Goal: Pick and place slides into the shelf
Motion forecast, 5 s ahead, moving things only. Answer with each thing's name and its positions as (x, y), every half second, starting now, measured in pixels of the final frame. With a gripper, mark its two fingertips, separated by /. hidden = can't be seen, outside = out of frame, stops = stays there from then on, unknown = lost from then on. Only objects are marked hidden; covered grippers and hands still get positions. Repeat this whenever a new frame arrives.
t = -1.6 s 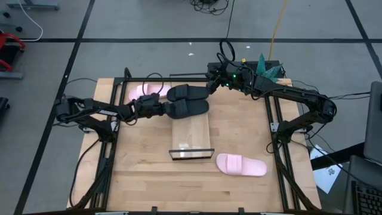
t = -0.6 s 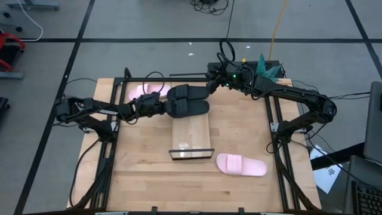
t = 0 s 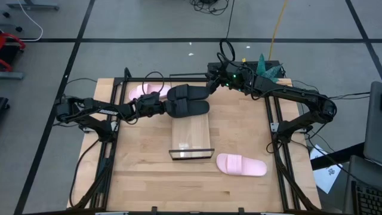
robot's left gripper: (175, 105)/(177, 105) (176, 105)/(177, 104) (177, 107)/(179, 107) (179, 108)/(181, 107) (177, 107)/(179, 107) (174, 103)/(176, 103) (150, 98)/(152, 97) (138, 99)/(141, 99) (135, 97)/(138, 96) (139, 96)/(141, 95) (136, 92)/(138, 91)

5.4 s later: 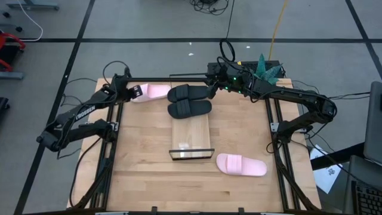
pink slide: (150, 92) (150, 92) (150, 92) (150, 92) (150, 92) (150, 92) (151, 92) (152, 92) (152, 91) (147, 87) (138, 81)
robot's left gripper: (134, 94)/(137, 93) (134, 92)/(137, 91) (134, 90)/(140, 88) (133, 91)/(140, 88) (133, 93)/(140, 90) (136, 94)/(142, 92) (138, 95)/(145, 92) (141, 95)/(145, 92) (142, 93)/(142, 93) (141, 89)/(141, 89) (132, 78)/(132, 78)

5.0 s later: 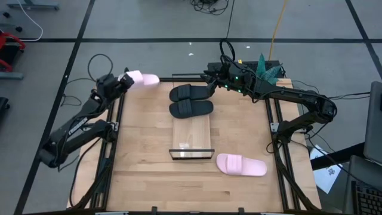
pink slide: (138, 81) (140, 79) (147, 70) (170, 86) (178, 101) (177, 108) (187, 116) (193, 123) (191, 127) (189, 126) (193, 125)
robot's left gripper: (132, 78)/(132, 78) (133, 79)/(133, 79) (130, 69)/(130, 69) (159, 83)/(159, 83) (164, 103)/(164, 103) (163, 112)/(163, 112) (176, 119)/(176, 119) (185, 121)/(185, 121) (183, 125)/(183, 125) (179, 124)/(179, 124) (183, 127)/(183, 127)
robot's right gripper: (201, 75)/(204, 71) (201, 75)/(204, 71) (205, 68)/(208, 65) (224, 51)/(228, 48) (233, 50)/(238, 47) (238, 51)/(243, 48) (237, 55)/(242, 52) stops

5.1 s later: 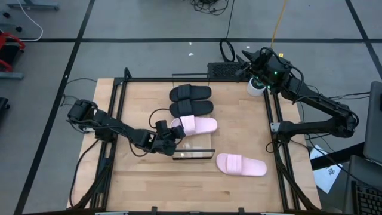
robot's left gripper: (183, 127)/(183, 127) (181, 127)/(181, 127) (180, 123)/(180, 123) (180, 122)/(180, 122) (180, 123)/(180, 123) (179, 124)/(181, 123) (178, 122)/(181, 122) (177, 122)/(179, 121) (168, 119)/(170, 118) (155, 119)/(158, 119) (154, 123)/(156, 123)
robot's right gripper: (237, 55)/(242, 51) (237, 55)/(242, 51) (237, 55)/(242, 51) (237, 55)/(242, 51) (237, 55)/(242, 51) (237, 55)/(242, 51) (237, 55)/(242, 51) (237, 55)/(242, 51) (232, 67)/(236, 63) (241, 117)/(243, 115) (247, 144)/(251, 143)

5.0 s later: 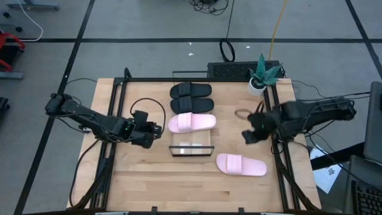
pink slide: (241, 165) (241, 165) (241, 165) (241, 165) (241, 165) (240, 156) (237, 133) (218, 125) (197, 133) (195, 138) (198, 141)
robot's right gripper: (247, 144)/(251, 143) (239, 162)/(243, 162) (242, 163)/(246, 164) (238, 164)/(242, 164) (237, 164)/(238, 164) (235, 155)/(235, 155) (238, 134)/(238, 134) (216, 124)/(216, 124) (195, 132)/(195, 132) (193, 141)/(193, 141) (195, 141)/(195, 141)

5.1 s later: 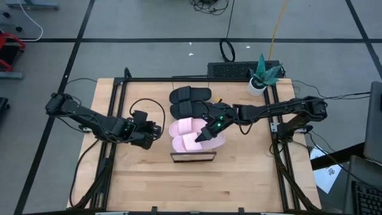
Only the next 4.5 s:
robot's left gripper: (153, 122)/(155, 123) (153, 121)/(155, 121) (153, 118)/(155, 119) (153, 118)/(155, 119) (153, 118)/(155, 119) (153, 118)/(156, 118) (157, 115)/(159, 116) (160, 114)/(162, 114) stops
robot's right gripper: (196, 141)/(196, 141) (195, 141)/(195, 141) (194, 146)/(194, 146) (193, 148)/(193, 148) (193, 145)/(193, 145) (190, 142)/(190, 142) stops

